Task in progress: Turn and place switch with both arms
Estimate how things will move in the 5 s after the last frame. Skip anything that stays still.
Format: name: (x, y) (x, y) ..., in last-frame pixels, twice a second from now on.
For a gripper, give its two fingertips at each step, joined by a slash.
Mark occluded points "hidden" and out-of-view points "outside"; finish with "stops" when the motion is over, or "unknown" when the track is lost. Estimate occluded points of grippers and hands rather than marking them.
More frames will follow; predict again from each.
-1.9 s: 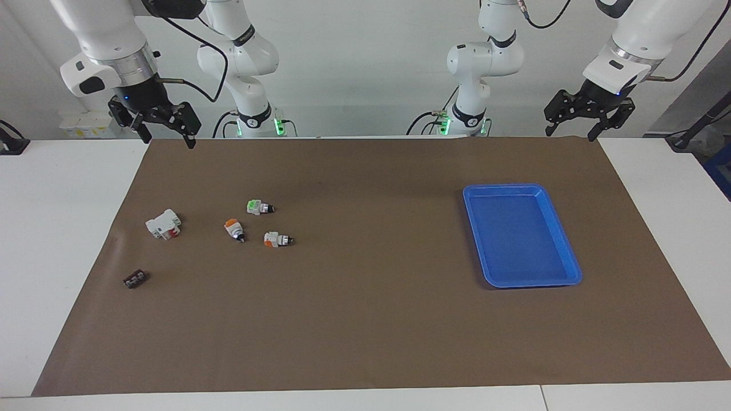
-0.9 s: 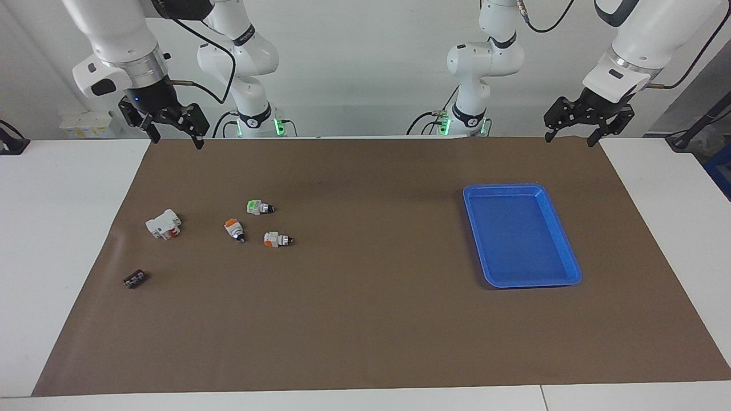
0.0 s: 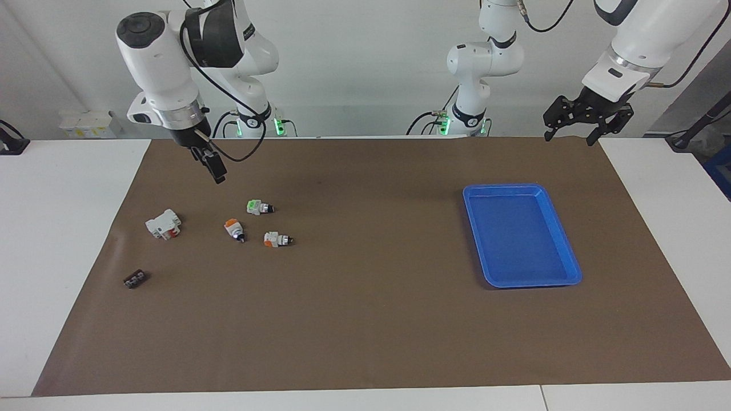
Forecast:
white switch with green cap: (259, 208) (259, 208) (259, 208) (259, 208) (259, 207) (262, 203) (265, 189) (289, 172) (333, 154) (373, 142) (394, 139)
robot's left gripper: (550, 138)/(589, 141) (550, 138)/(589, 141) (549, 138)/(588, 142) (548, 138)/(587, 142) (547, 138)/(587, 142) (548, 138)/(588, 142) (543, 139)/(580, 143) (520, 137)/(543, 141) (468, 131)/(486, 131) (435, 137)/(449, 131) (401, 132)/(409, 122)
robot's right gripper: (199, 159)/(219, 180) (242, 170)/(250, 194) (256, 184)/(258, 208) (257, 193)/(255, 218) (253, 192)/(252, 216) (257, 199)/(256, 212) (260, 191)/(263, 201) (280, 175)/(283, 185) (328, 158)/(332, 169) (367, 144)/(372, 155) (391, 140)/(395, 153)

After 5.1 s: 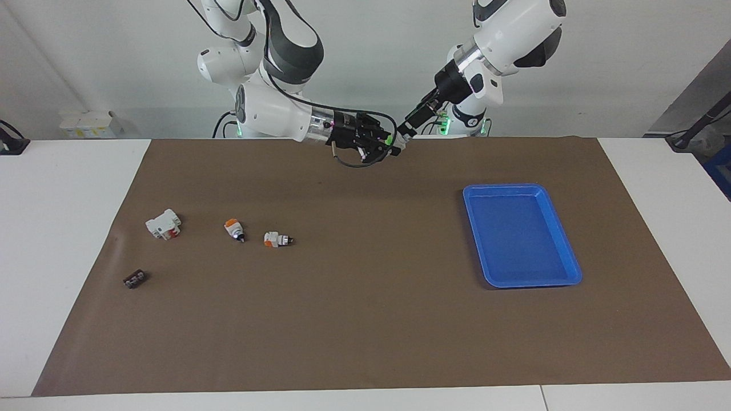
robot's left gripper: (401, 131)/(408, 121) (411, 134)/(415, 125) (417, 136)/(420, 129) (418, 136)/(420, 131) (416, 136)/(418, 131) (415, 134)/(416, 132) (415, 133)/(416, 132) (414, 131)/(417, 132) stops

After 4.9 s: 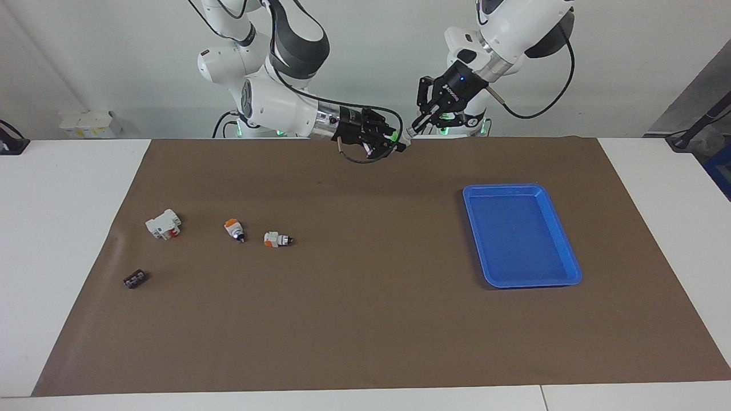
white switch with green cap: (404, 137) (410, 142) (438, 154) (473, 165) (491, 188) (487, 202) stops
robot's left gripper: (416, 126)/(419, 129) (423, 129)/(425, 132) (446, 140)/(448, 143) (479, 153)/(482, 155) (499, 178)/(502, 179) (490, 196)/(492, 198) (481, 182)/(502, 196) (492, 167)/(523, 179) (515, 153)/(553, 161) (539, 141)/(582, 146) (545, 138)/(586, 141)
robot's right gripper: (401, 136)/(404, 148) (395, 134)/(400, 152) (371, 137)/(381, 160) (325, 167)/(346, 180) (251, 192)/(283, 199) (176, 170)/(213, 176) (159, 151)/(199, 157) stops

